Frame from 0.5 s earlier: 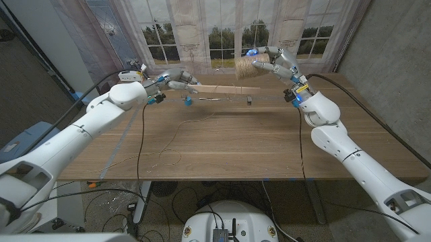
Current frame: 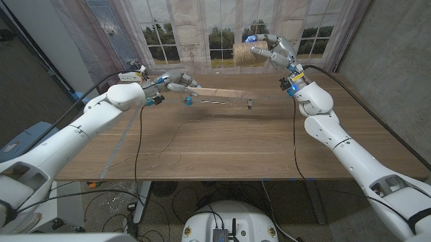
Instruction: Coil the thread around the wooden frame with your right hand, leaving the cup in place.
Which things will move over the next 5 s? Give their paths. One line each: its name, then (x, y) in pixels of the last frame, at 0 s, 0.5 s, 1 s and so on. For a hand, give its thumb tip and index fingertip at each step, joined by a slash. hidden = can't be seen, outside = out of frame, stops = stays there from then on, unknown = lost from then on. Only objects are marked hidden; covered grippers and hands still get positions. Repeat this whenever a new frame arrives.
wooden clip hanger: (223, 95) (224, 94) (225, 94) (227, 89) (227, 83) (226, 78) (224, 81) (223, 83) (224, 89) (223, 95) (222, 100)
spool of twine: (250, 53) (257, 55) (264, 56) (271, 70) (272, 85) (269, 96) (269, 101) (271, 106) (268, 110) (267, 113) (265, 113)
left robot hand: (197, 95)/(201, 87) (197, 95)/(201, 87) (197, 95)/(201, 87) (197, 92)/(201, 84) (197, 88)/(200, 79) (197, 85)/(200, 77) (197, 86)/(199, 78) (197, 88)/(199, 80) (200, 93)/(201, 85) (201, 99)/(201, 91) (201, 104)/(202, 98)
right robot hand: (252, 48)/(246, 40) (258, 50)/(254, 42) (265, 51)/(262, 45) (271, 65)/(270, 60) (272, 79)/(271, 74) (269, 89)/(268, 85) (268, 95)/(267, 91) (267, 101)/(268, 96) (262, 106)/(263, 100) (259, 108)/(262, 101) (257, 109)/(260, 101)

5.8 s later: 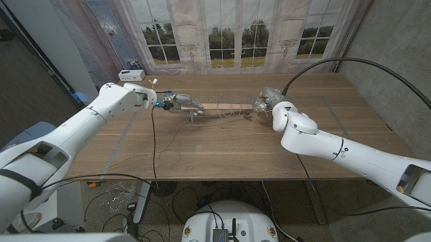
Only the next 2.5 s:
wooden clip hanger: (220, 109) (220, 113) (220, 117) stops
left robot hand: (203, 112)/(203, 108) (201, 113)/(203, 106) (199, 113)/(203, 104) (197, 111)/(202, 100) (198, 98)/(198, 88) (198, 85)/(193, 76)
right robot hand: (255, 110)/(257, 102) (254, 110)/(257, 102) (254, 111)/(258, 103) (254, 110)/(258, 102) (252, 103)/(257, 95) (251, 97)/(255, 88)

